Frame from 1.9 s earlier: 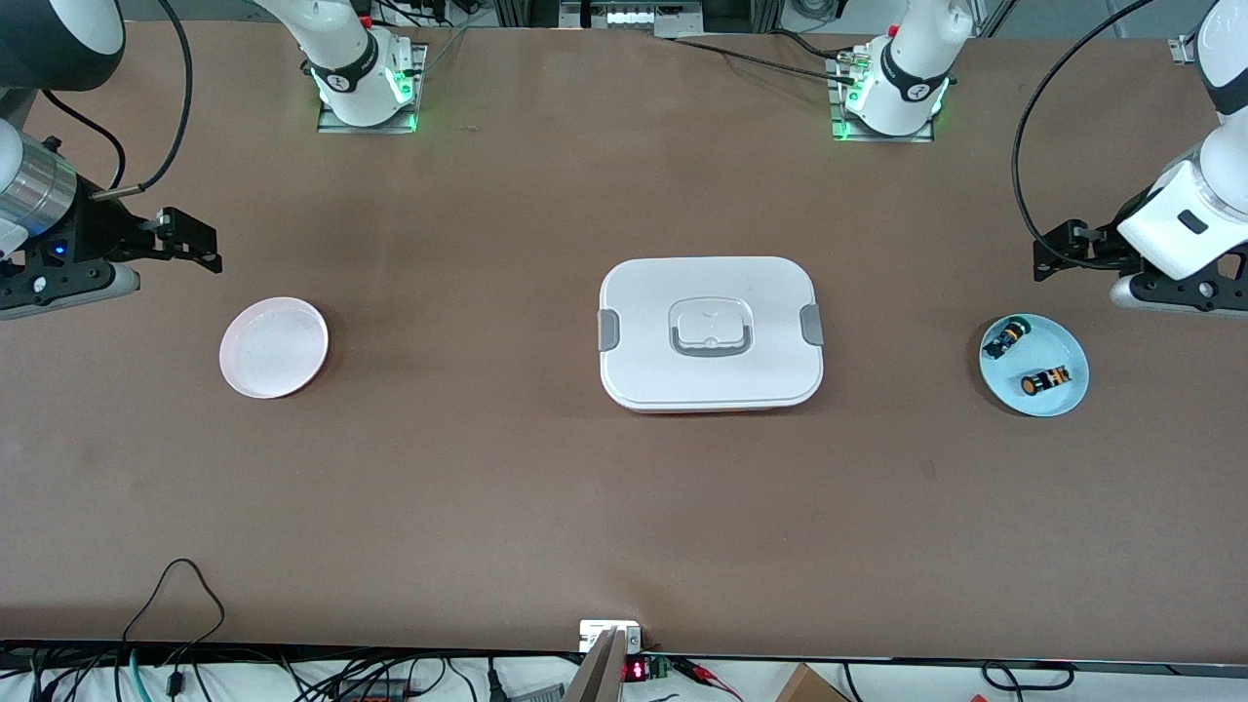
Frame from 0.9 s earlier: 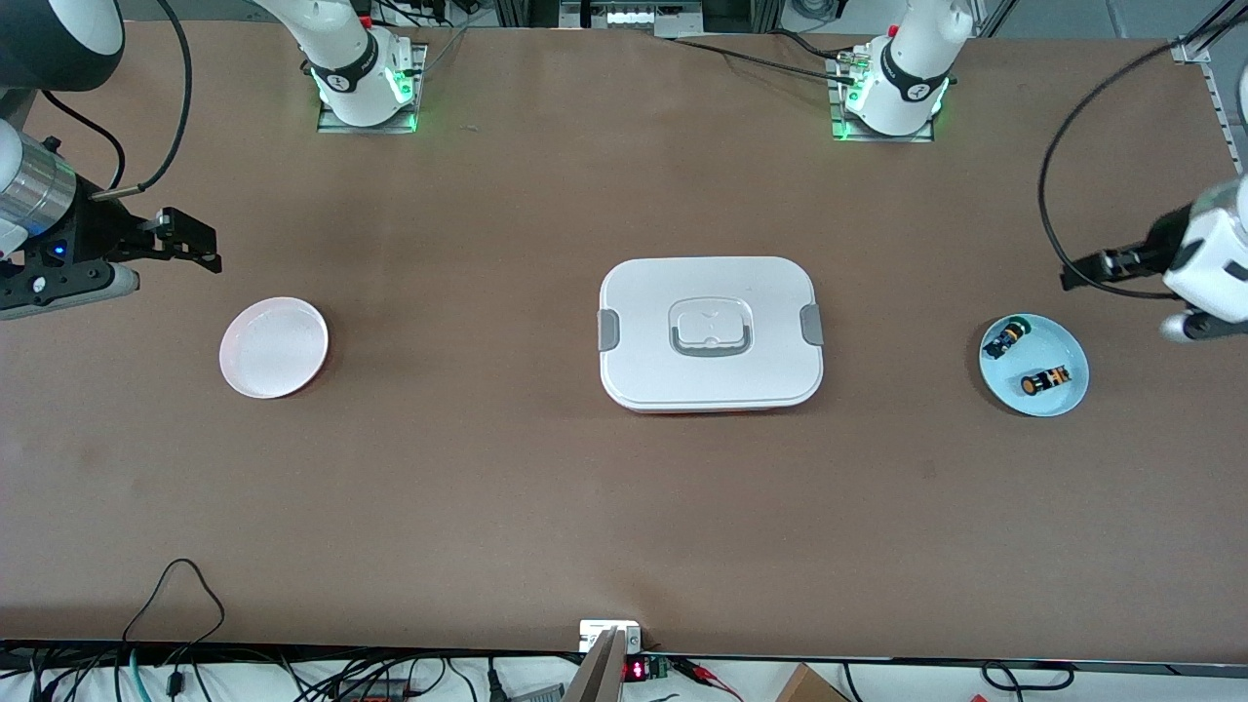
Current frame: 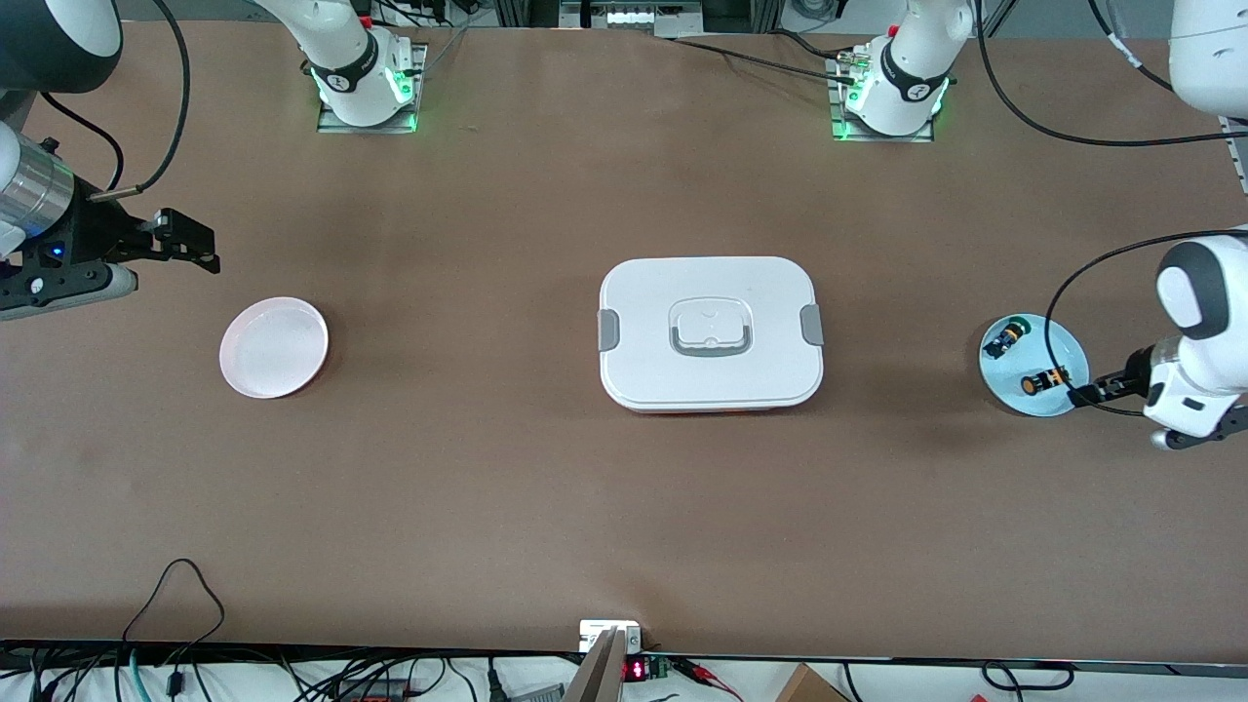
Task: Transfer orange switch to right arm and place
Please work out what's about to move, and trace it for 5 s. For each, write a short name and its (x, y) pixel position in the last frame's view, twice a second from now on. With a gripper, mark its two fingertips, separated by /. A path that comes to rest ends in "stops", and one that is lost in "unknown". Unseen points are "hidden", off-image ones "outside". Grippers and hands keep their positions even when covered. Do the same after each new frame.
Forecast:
orange and black switch: (1047, 380) (1047, 380) (1047, 380) (1036, 374) (969, 352) (830, 346) (705, 339) (648, 330) stops
robot's left gripper: (1072, 398)/(1126, 380) (1027, 393)/(1075, 378) (1023, 387)/(1058, 378) (1030, 380)/(1071, 378) (954, 347)/(991, 361) (820, 324)/(834, 362) (700, 305)/(704, 363) (638, 300)/(643, 359) stops
robot's right gripper: (138, 283)/(213, 268) (138, 283)/(213, 268) (137, 283)/(212, 268) (137, 283)/(212, 268) (137, 283)/(212, 268) (137, 283)/(212, 268) (147, 286)/(220, 271) (208, 321)/(271, 300) (341, 303)/(377, 275) (498, 320)/(506, 304) (608, 326)/(613, 317)

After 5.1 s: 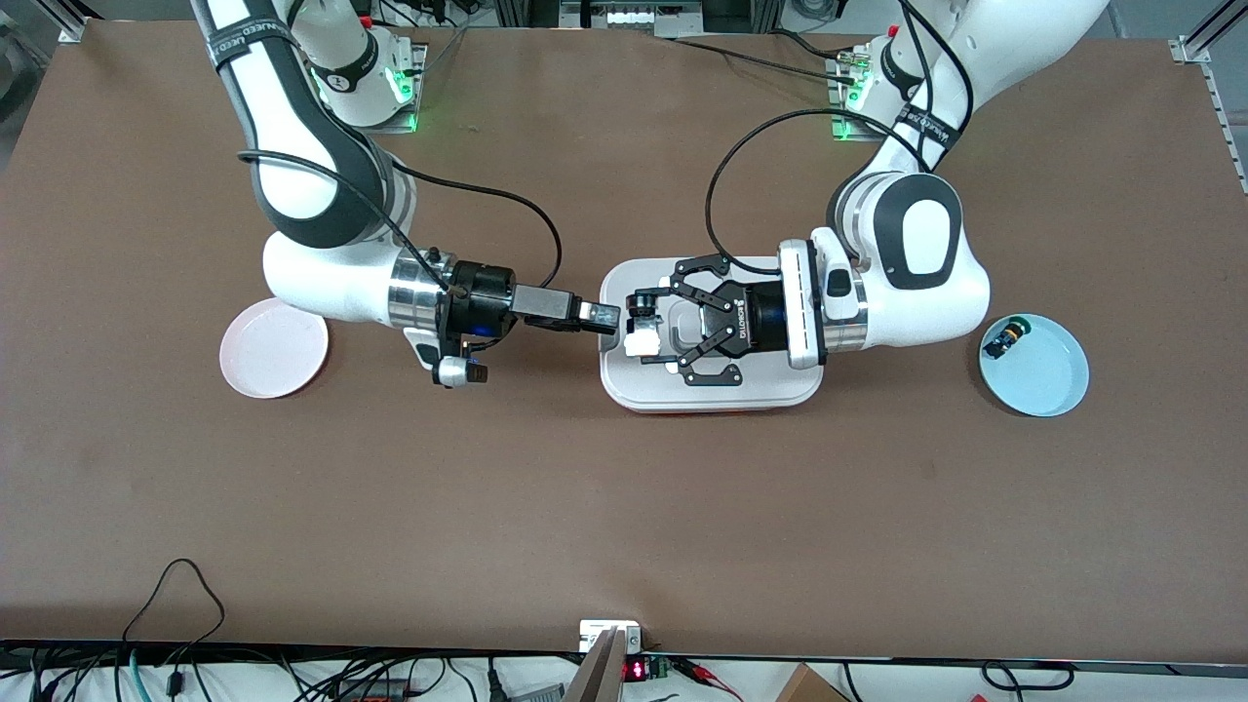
orange and black switch: (642, 328) (642, 328) (642, 328) (642, 328) (641, 328) (640, 328) (634, 329) (586, 334) (489, 334) (402, 318) (308, 320)
robot's left gripper: (635, 299)/(640, 358) (635, 299)/(640, 358) (635, 299)/(640, 358) (635, 299)/(640, 358) (634, 299)/(640, 359) (634, 300)/(640, 360) (632, 283)/(639, 363) (640, 282)/(645, 362) (678, 290)/(684, 361) (758, 296)/(773, 354) (846, 291)/(882, 340)
robot's right gripper: (619, 326)/(623, 319) (635, 338)/(638, 336) (655, 341)/(660, 339) (657, 343)/(661, 342) (658, 345)/(661, 345) (661, 348)/(662, 347) (657, 350)/(659, 350) (614, 354)/(615, 353) (515, 349)/(512, 346) (428, 330)/(433, 324) (313, 332)/(327, 322)

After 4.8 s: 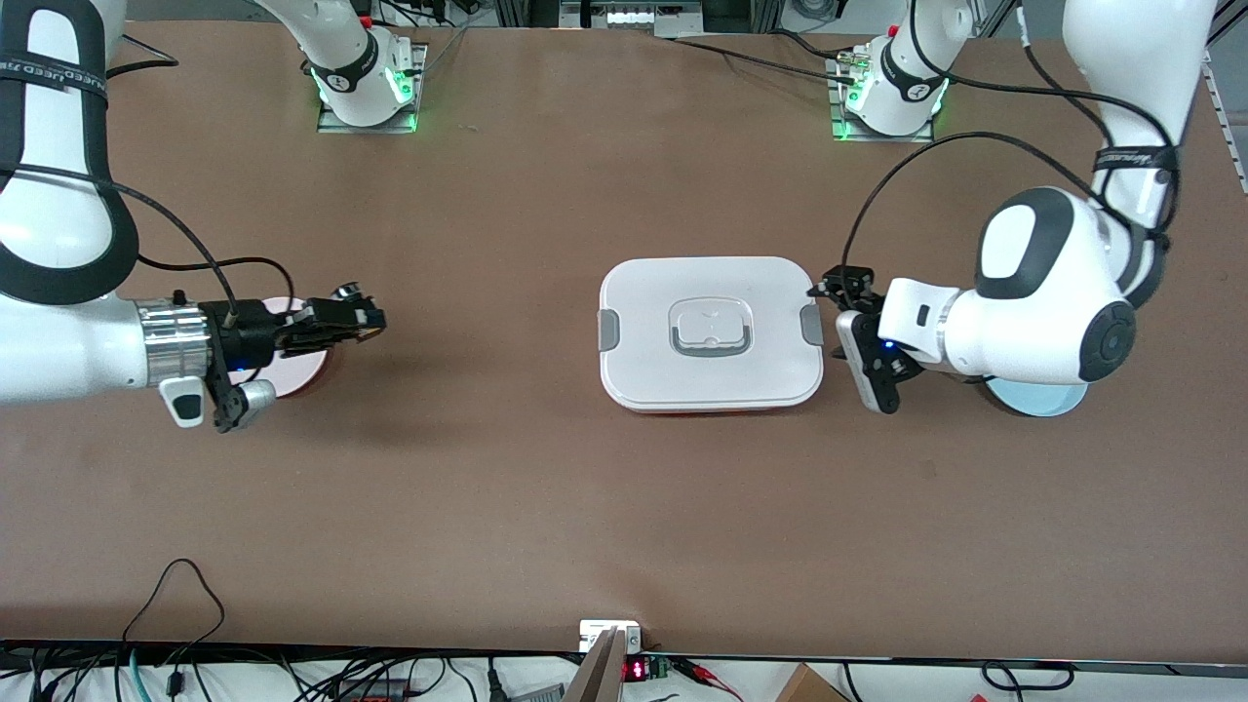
orange and black switch: (359, 312) (254, 327) (215, 351) (239, 347) (264, 343) (283, 339) stops
robot's left gripper: (814, 292)/(836, 348) (879, 288)/(933, 325) (987, 305)/(1065, 321) (992, 266)/(1071, 266) (1008, 263)/(1086, 263) stops
robot's right gripper: (370, 327)/(380, 319) (254, 343)/(271, 333) (210, 364)/(229, 356) (251, 363)/(269, 357) (272, 355)/(290, 351) (263, 359)/(294, 352) (205, 376)/(260, 360) (143, 324)/(215, 303) (99, 249)/(180, 228) (124, 270)/(200, 251) (130, 270)/(206, 252)

